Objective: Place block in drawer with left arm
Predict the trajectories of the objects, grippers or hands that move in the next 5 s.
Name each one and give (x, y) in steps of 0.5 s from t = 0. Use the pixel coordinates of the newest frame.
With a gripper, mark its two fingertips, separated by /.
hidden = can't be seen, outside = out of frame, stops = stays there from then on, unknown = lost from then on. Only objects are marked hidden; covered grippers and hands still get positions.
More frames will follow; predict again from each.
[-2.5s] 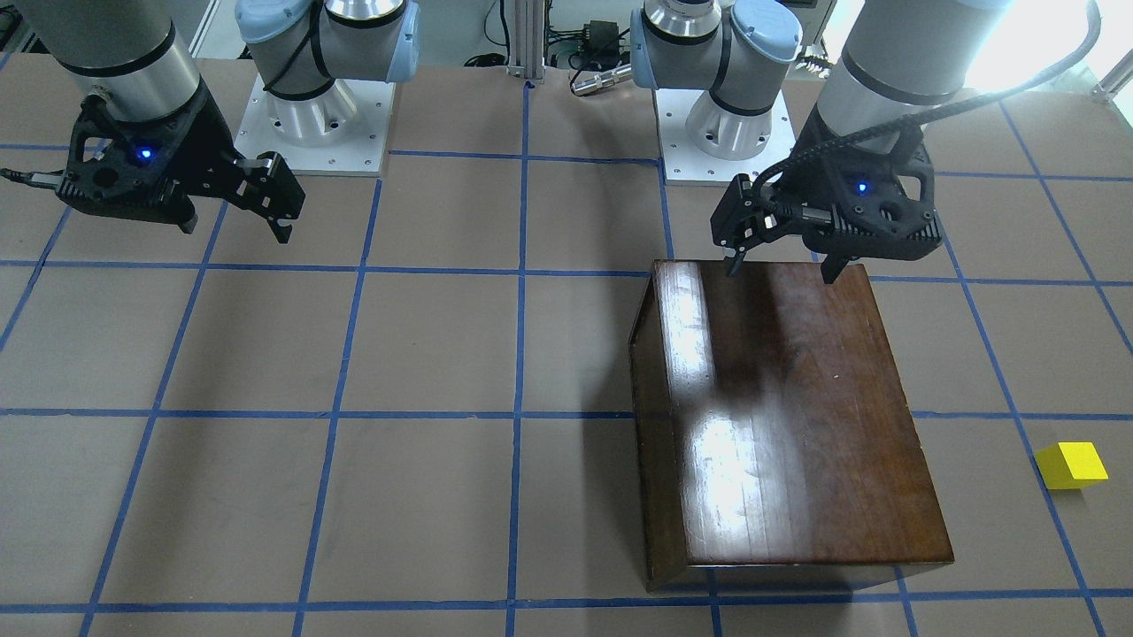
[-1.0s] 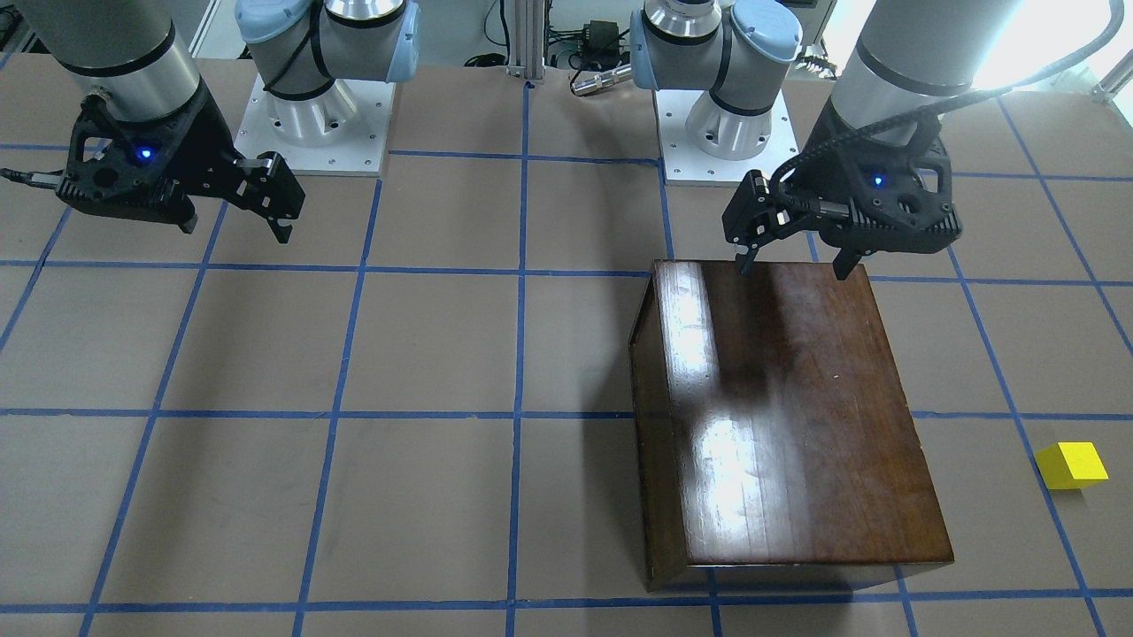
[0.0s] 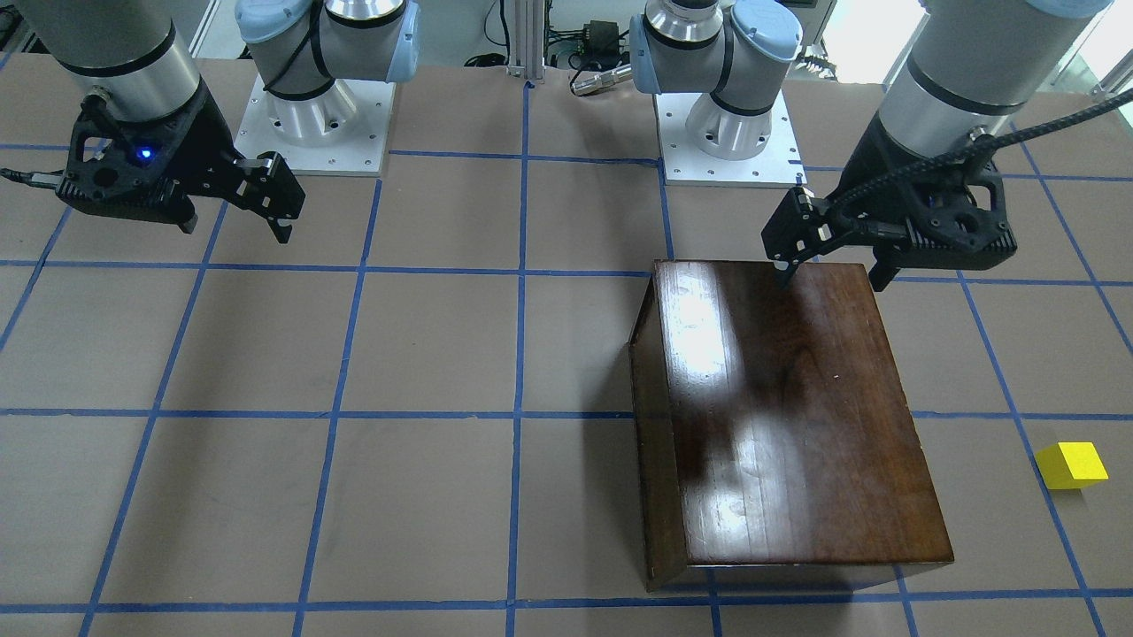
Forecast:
robot's left gripper: (865, 286)/(777, 283) (936, 322)/(851, 316) (1016, 351)/(938, 339) (1024, 385)/(956, 372) (998, 411)/(940, 398) (976, 424)/(922, 412) (960, 431)/(911, 419) (946, 430)/(898, 419) (935, 432)/(888, 421) (935, 441)/(888, 431) (941, 443)/(893, 432)

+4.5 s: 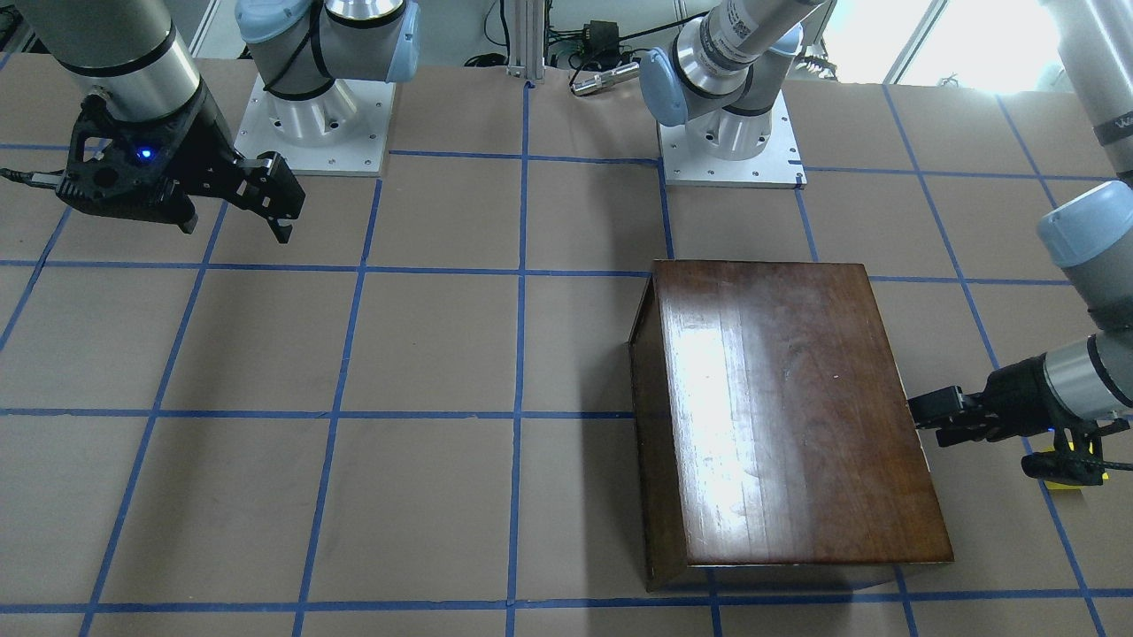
wooden drawer with metal handle: hidden hidden hidden (880, 419) (888, 419) (895, 419) (904, 419) (913, 419) (920, 419) (926, 419) (931, 419)
robot's left gripper: (935, 441)/(888, 431) (941, 443)/(893, 432) (947, 443)/(900, 433) (963, 440)/(917, 432) (973, 438)/(926, 430) (983, 438)/(935, 430) (988, 436)/(940, 429) (999, 434)/(951, 427) (1007, 430)/(958, 425) (1015, 427)/(965, 422) (1024, 423)/(972, 418)

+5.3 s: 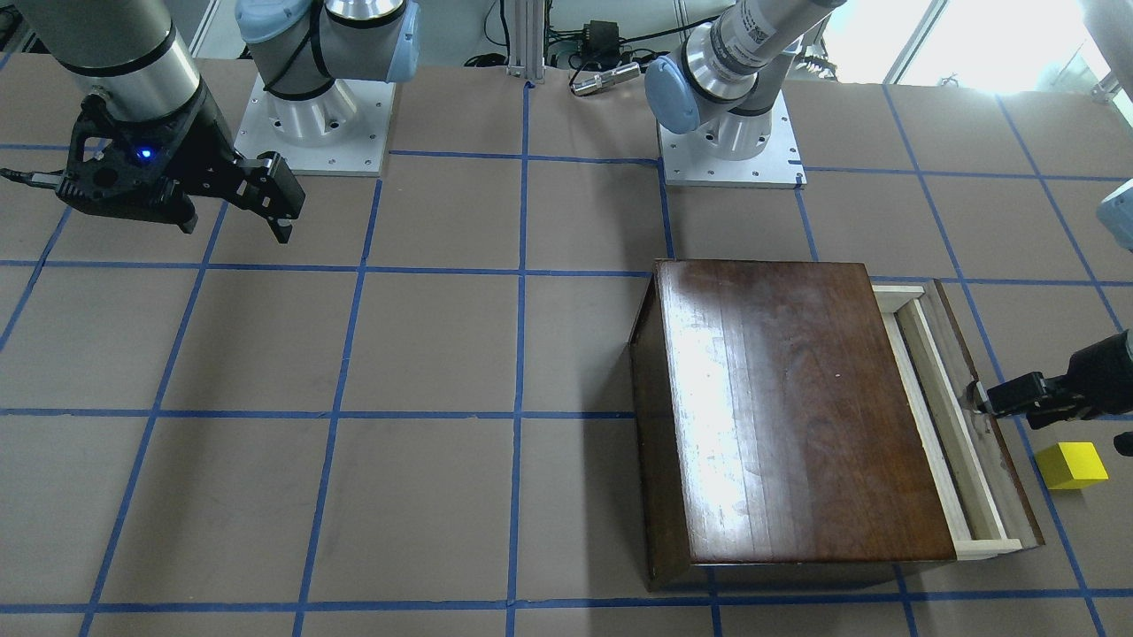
robot's left gripper: (1026, 422)/(974, 418) (1029, 419)/(977, 415) (1033, 417)/(980, 414) (1033, 417)/(980, 413) (1038, 414)/(984, 411) (1044, 414)/(989, 410) (1065, 414)/(1008, 411) (1102, 421)/(1041, 419) outside/(1071, 443) outside/(1078, 448) (1121, 461)/(1061, 453)

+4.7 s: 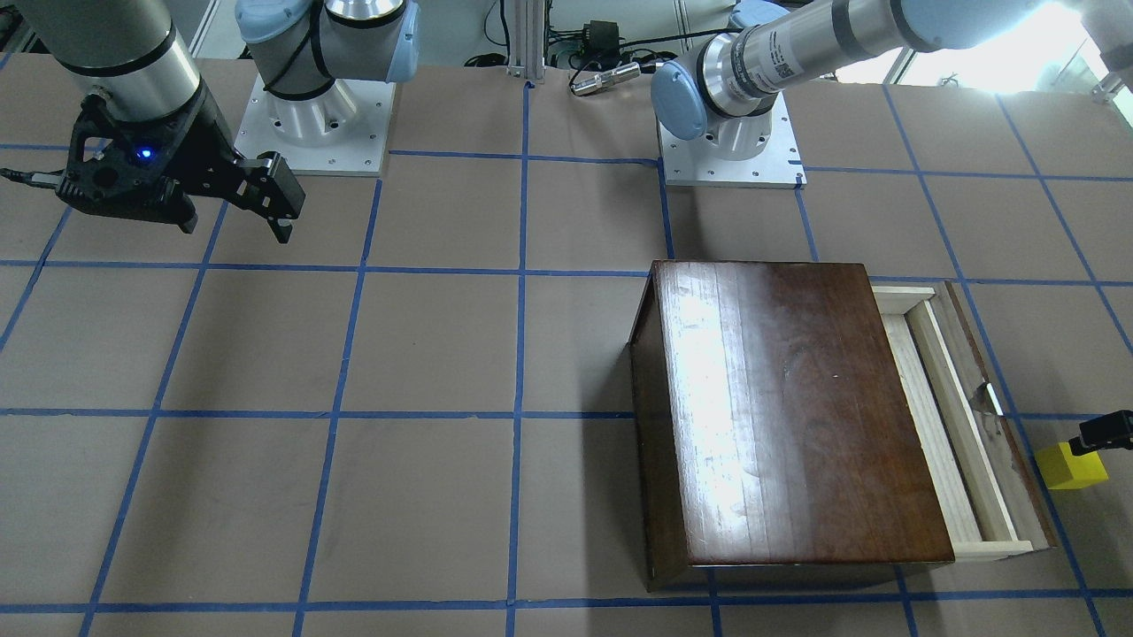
yellow block: (1071, 465) (1071, 465) (1075, 464) (1085, 461) (1095, 457) (1113, 428) (1096, 401) (1050, 388) (991, 394) (958, 403) (948, 411)
robot's left gripper: outside/(1074, 449) (1114, 463)/(1056, 455) (1099, 463)/(1043, 454) (1084, 462)/(1046, 457) (1098, 456)/(1064, 452) (1127, 423)/(1090, 418) (1114, 388)/(1075, 384) (1062, 374)/(1021, 373) (995, 382)/(955, 383) (962, 393)/(925, 394) (946, 404)/(910, 404)

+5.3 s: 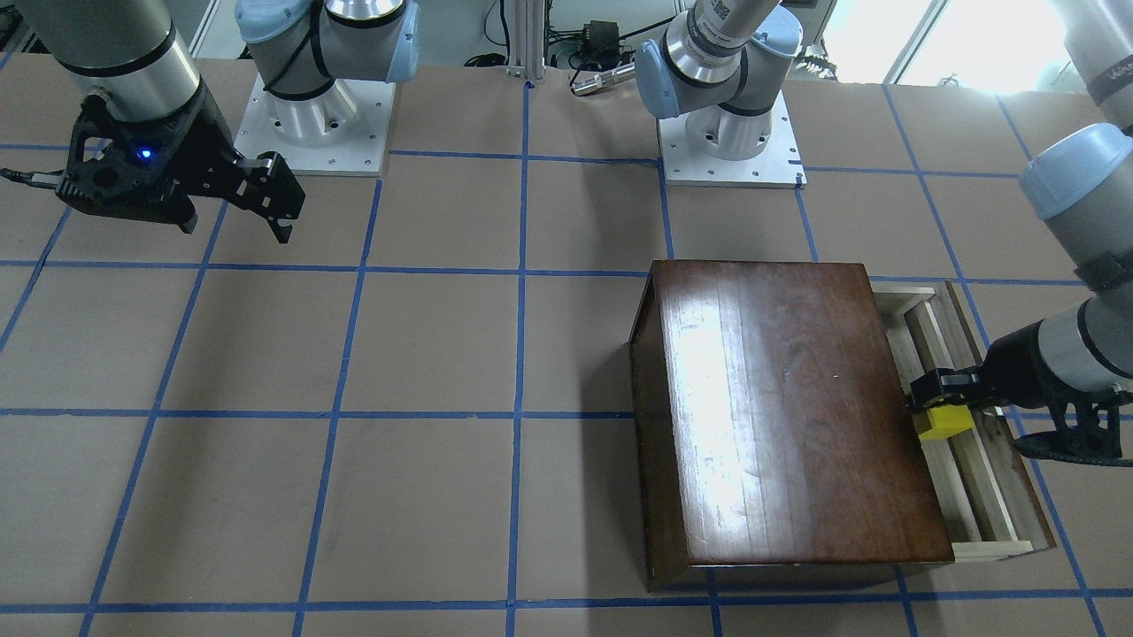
robot's left gripper: (943, 406)/(907, 406) (966, 403)/(905, 404) (983, 381)/(916, 381) (980, 322)/(907, 319) (988, 241)/(910, 237) (976, 221)/(893, 217) (905, 230)/(820, 230) (836, 238)/(751, 240) (826, 261)/(740, 263) stops

